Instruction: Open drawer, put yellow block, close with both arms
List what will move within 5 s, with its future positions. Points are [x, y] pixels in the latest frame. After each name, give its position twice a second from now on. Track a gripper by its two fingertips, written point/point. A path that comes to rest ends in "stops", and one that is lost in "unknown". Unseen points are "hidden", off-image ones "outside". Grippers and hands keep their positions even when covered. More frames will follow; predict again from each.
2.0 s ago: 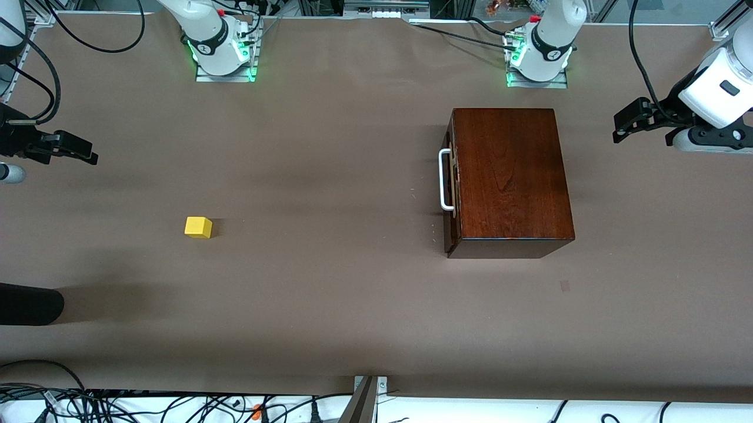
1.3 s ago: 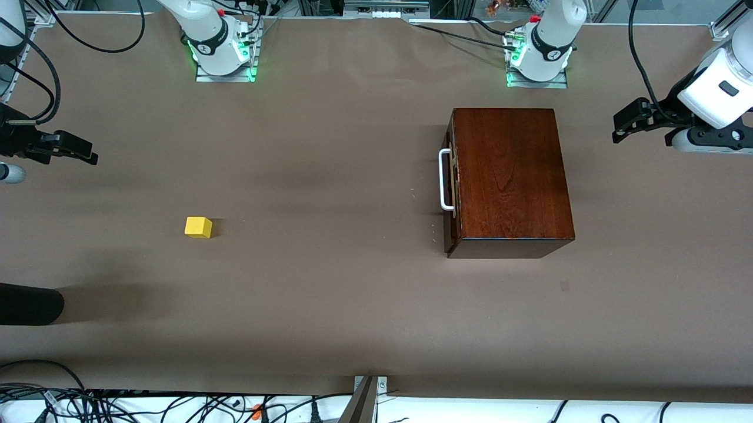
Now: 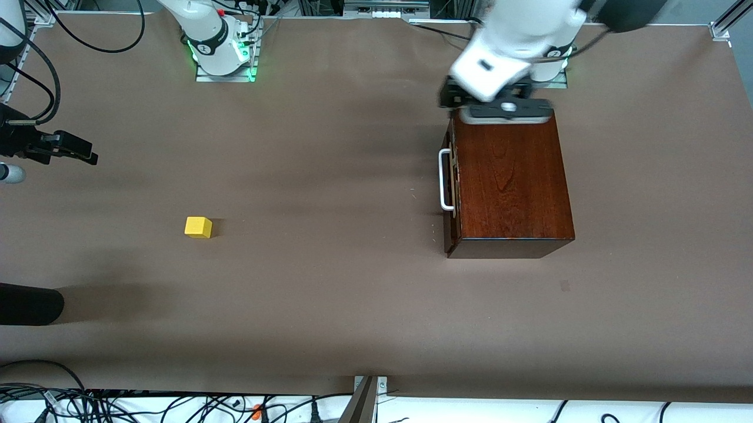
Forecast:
wooden drawer with white handle: [497, 181] [497, 181] [497, 181] [497, 181] [497, 181] [497, 181] [497, 181] [497, 181] [486, 181] [474, 181] [465, 181]
robot's left gripper: [455, 114]/[500, 113] [407, 126]/[449, 127] [410, 160]/[449, 160] [408, 174]/[443, 173] [413, 182]/[446, 180] [410, 187]/[443, 183] [411, 188]/[443, 185] [411, 190]/[443, 186] [399, 187]/[431, 184] [386, 185]/[418, 183] [378, 185]/[410, 182]

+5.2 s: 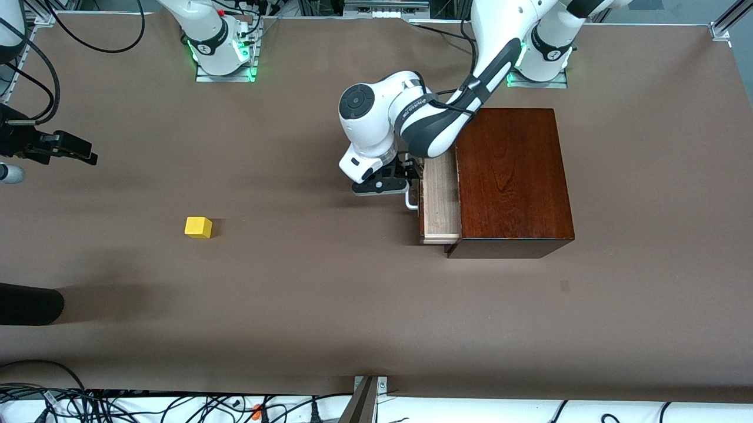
yellow block: [198, 227] [198, 227] [198, 227] [198, 227] [198, 227] [198, 227] [198, 227] [197, 226] [194, 221] [238, 204] [308, 180]
wooden drawer with white handle: [462, 181] [453, 181] [443, 181] [433, 181] stops
robot's left gripper: [376, 184]/[408, 182] [366, 184]/[399, 181] [360, 184]/[392, 181] [345, 183]/[377, 180] [336, 176]/[371, 173] [381, 155]/[421, 154] [478, 164]/[522, 160] [537, 167]/[583, 165] [593, 150]/[642, 152] [623, 147]/[673, 153] [617, 149]/[666, 155]
robot's right gripper: [51, 160]/[94, 160] [50, 160]/[94, 161] [53, 161]/[96, 162] [82, 175]/[121, 176] [122, 205]/[156, 205] [152, 221]/[184, 222] [176, 225]/[206, 225] [189, 226]/[207, 226] [184, 226]/[202, 225] [217, 201]/[236, 204] [294, 167]/[311, 179]

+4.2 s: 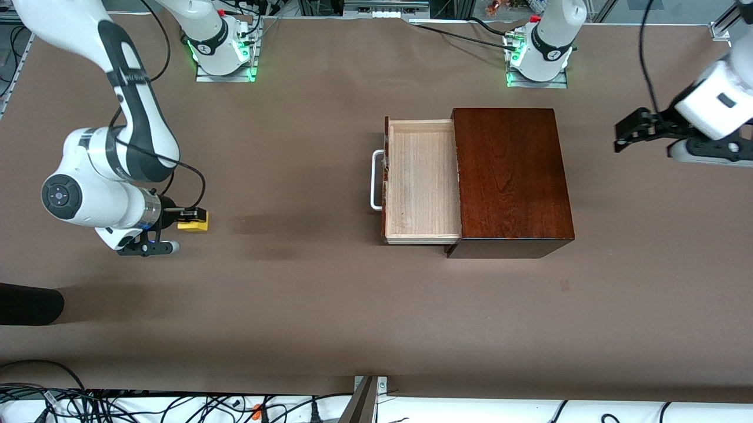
yellow block: [193, 220] [263, 196] [333, 171] [404, 147] [414, 151] stops
robot's left gripper: [616, 148]/[665, 152] [618, 147]/[667, 153] [617, 149]/[666, 155] [617, 149]/[666, 155] [617, 149]/[666, 155] [618, 150]/[667, 156] [618, 150]/[667, 156] [607, 149]/[656, 156] [535, 142]/[580, 158] [430, 117]/[464, 145] [384, 112]/[395, 148]
robot's right gripper: [184, 219]/[203, 218] [245, 190]/[264, 196] [325, 158]/[340, 173] [401, 140]/[411, 157] [412, 146]/[418, 164] [413, 144]/[417, 162] [398, 143]/[404, 176] [317, 157]/[338, 189] [181, 175]/[217, 195] [98, 177]/[139, 177] [66, 165]/[111, 159]

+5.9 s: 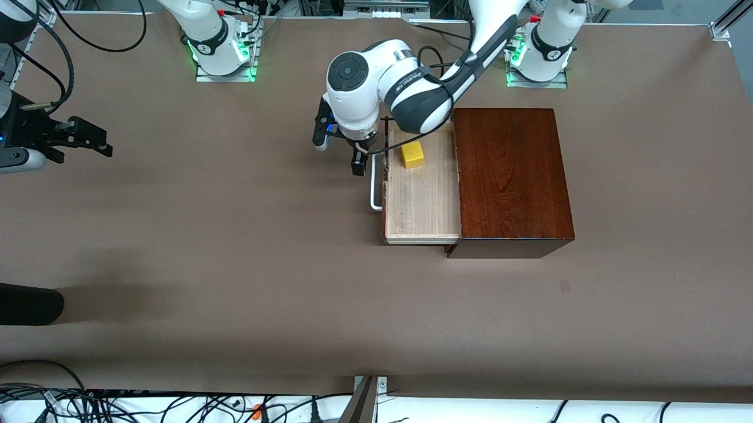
yellow block: [412, 154] [412, 154] [413, 154] [414, 154] [415, 153] [416, 153] [439, 154] [462, 154] hidden hidden hidden
wooden drawer with white handle: [428, 181] [428, 181] [428, 181] [429, 181] [430, 180] [431, 180] [454, 181] [479, 181] [491, 181] stops
robot's left gripper: [368, 139]/[363, 170] [375, 154]/[368, 183] [381, 158]/[375, 188] [384, 156]/[380, 186] [385, 155]/[382, 185] [386, 155]/[384, 185] [409, 156]/[409, 188] [433, 155]/[435, 187] [449, 157]/[453, 189] [431, 152]/[442, 182] [405, 137]/[436, 157]
robot's right gripper: [65, 158]/[109, 153] [65, 158]/[109, 152] [66, 158]/[110, 152] [73, 159]/[117, 152] [81, 159]/[125, 151] stops

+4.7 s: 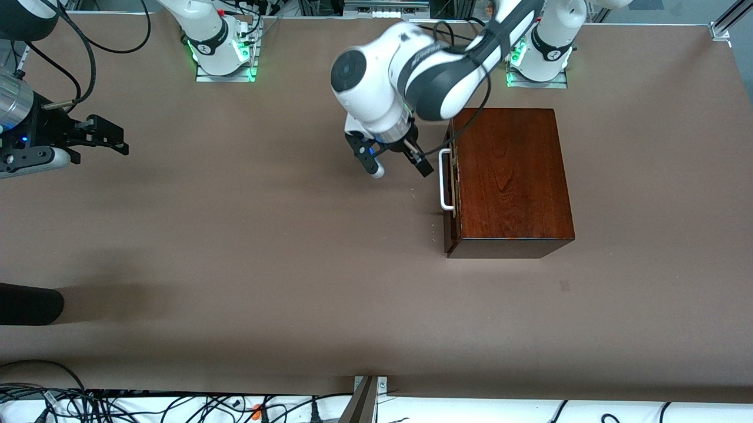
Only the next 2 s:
robot's left gripper: [410, 145]/[429, 171] [429, 127]/[469, 143] [522, 130]/[573, 138] [593, 140]/[645, 142] [621, 143]/[670, 145]

